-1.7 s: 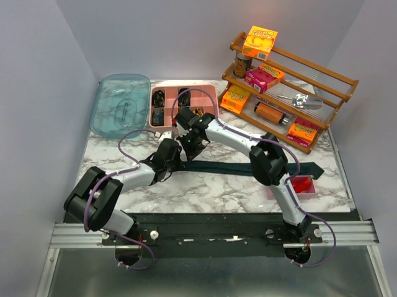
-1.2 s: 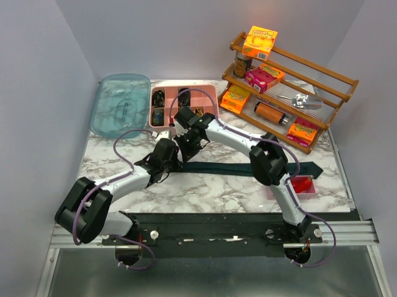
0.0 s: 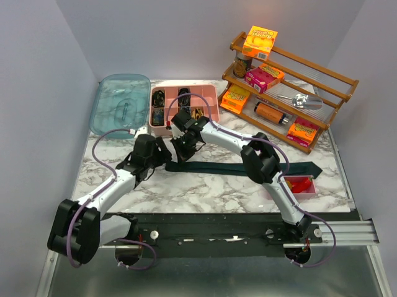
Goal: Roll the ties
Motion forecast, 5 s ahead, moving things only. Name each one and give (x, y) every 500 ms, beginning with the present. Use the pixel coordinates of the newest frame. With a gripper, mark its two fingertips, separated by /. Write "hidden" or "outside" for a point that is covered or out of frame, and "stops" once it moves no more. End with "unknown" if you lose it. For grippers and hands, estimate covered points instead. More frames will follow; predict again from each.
robot's left gripper: (157, 159)/(171, 154) (166, 168)/(173, 164) (170, 166)/(171, 165) (164, 166)/(173, 161) (165, 163)/(171, 160) (170, 160)/(170, 160) (166, 157)/(166, 157) (165, 155)/(165, 155) (168, 155)/(168, 155) (171, 156)/(171, 156) (168, 156)/(168, 156)
robot's right gripper: (179, 165)/(179, 165) (179, 165)/(179, 165) (179, 165)/(179, 165) (179, 165)/(179, 165) (179, 164)/(179, 164) (178, 163)/(178, 163) (177, 162)/(177, 162) (173, 160)/(173, 160) (173, 166)/(173, 166) stops

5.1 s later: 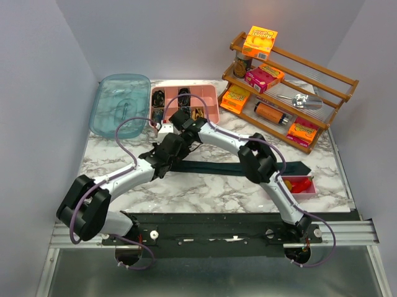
robot's left gripper: (166, 156)/(166, 156) (168, 156)/(168, 156) (178, 161)/(178, 161) (180, 163)/(183, 164) (178, 163)/(189, 165) (173, 156)/(190, 157) (156, 159)/(173, 153) (168, 169)/(181, 163) (170, 169)/(179, 165) (175, 166)/(180, 163) (176, 165)/(177, 165)
robot's right gripper: (171, 166)/(171, 166) (186, 158)/(186, 158) (202, 158)/(202, 158) (204, 159)/(204, 159) (204, 159)/(204, 159) (197, 155)/(197, 155) (176, 160)/(176, 160) (183, 167)/(183, 167) (184, 168)/(184, 168) (183, 166)/(183, 166) (182, 166)/(182, 166)

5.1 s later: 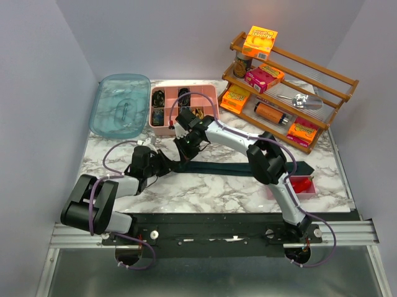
dark green tie: (243, 169) (241, 168) (240, 168) (232, 167) (224, 166) (223, 166) (226, 167) stops
robot's left gripper: (176, 165)/(177, 164) (175, 160)/(176, 160) (179, 159)/(181, 158) (170, 157)/(171, 156) (158, 160)/(159, 160) (163, 163)/(165, 163) (169, 164)/(173, 165) (170, 164)/(181, 166) (163, 160)/(180, 159) (150, 166)/(166, 158) (158, 168)/(170, 162)
robot's right gripper: (182, 165)/(182, 165) (181, 164)/(181, 164) (182, 165)/(182, 165) (180, 163)/(180, 163) (191, 150)/(191, 150) (197, 154)/(197, 154) (197, 154)/(197, 154) (197, 154)/(197, 154) (187, 149)/(187, 149) (170, 162)/(170, 162) (176, 166)/(176, 166)

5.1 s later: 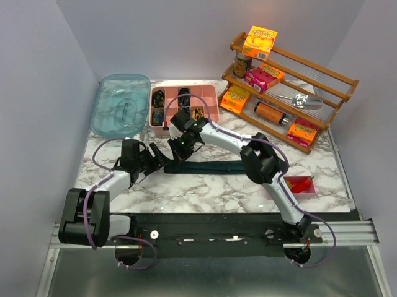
dark green tie: (227, 167) (227, 167) (226, 167) (228, 166) (227, 166) (225, 166) (217, 166) stops
robot's left gripper: (159, 166)/(170, 160) (166, 165)/(170, 163) (168, 161)/(168, 161) (174, 157)/(174, 157) (178, 155)/(178, 155) (176, 155)/(176, 155) (162, 159)/(162, 159) (161, 163)/(161, 163) (167, 165)/(171, 166) (168, 164)/(182, 165) (153, 159)/(170, 156)
robot's right gripper: (176, 166)/(176, 166) (177, 165)/(177, 165) (177, 164)/(177, 164) (179, 163)/(179, 163) (180, 162)/(180, 162) (180, 163)/(180, 163) (181, 153)/(181, 153) (194, 150)/(194, 150) (195, 152)/(195, 152) (196, 153)/(196, 153) (182, 151)/(182, 151)

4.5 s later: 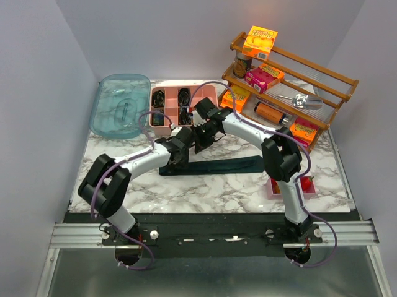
robot's left gripper: (168, 164)/(181, 165) (155, 159)/(172, 156) (150, 167)/(164, 158) (156, 169)/(167, 162) (162, 168)/(168, 163) (165, 166)/(167, 165) (168, 162)/(171, 161) (170, 161)/(173, 160) (165, 159)/(168, 159) (162, 162)/(166, 162) (167, 164)/(171, 164)
robot's right gripper: (196, 153)/(196, 153) (184, 151)/(184, 151) (172, 164)/(172, 164) (173, 164)/(173, 164) (174, 167)/(174, 167) (174, 167)/(174, 167) (174, 168)/(174, 168) (175, 169)/(175, 169) (177, 165)/(177, 165) (189, 152)/(189, 152) (190, 153)/(190, 153)

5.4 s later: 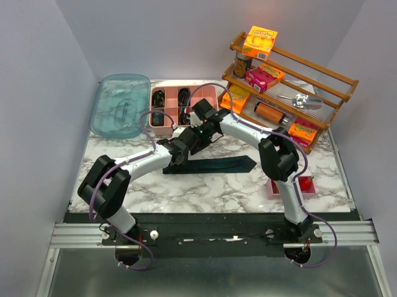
robot's left gripper: (169, 164)/(180, 165) (177, 159)/(189, 159) (178, 159)/(190, 158) (155, 158)/(168, 152) (152, 169)/(163, 162) (156, 167)/(166, 160) (164, 160)/(169, 157) (167, 159)/(170, 158) (169, 157)/(173, 156) stops
robot's right gripper: (191, 154)/(191, 154) (191, 154)/(191, 154) (191, 154)/(191, 154) (175, 154)/(175, 154) (171, 165)/(171, 165) (175, 164)/(175, 164) (176, 162)/(176, 162) (177, 162)/(177, 162) (178, 162)/(178, 162) stops

